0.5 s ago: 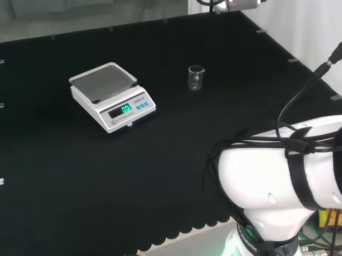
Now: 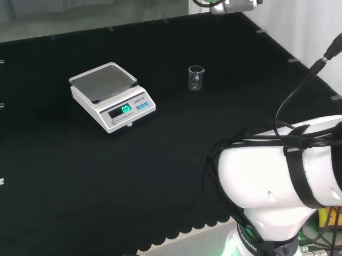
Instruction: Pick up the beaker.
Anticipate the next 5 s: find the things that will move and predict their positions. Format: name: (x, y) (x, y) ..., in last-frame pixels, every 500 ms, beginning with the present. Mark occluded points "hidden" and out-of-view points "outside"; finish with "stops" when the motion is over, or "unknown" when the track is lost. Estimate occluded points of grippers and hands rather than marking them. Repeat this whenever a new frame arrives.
robot's hand: outside outside outside outside (174, 13) (179, 25) (182, 36) (183, 49) (187, 54) (193, 61) (190, 71)

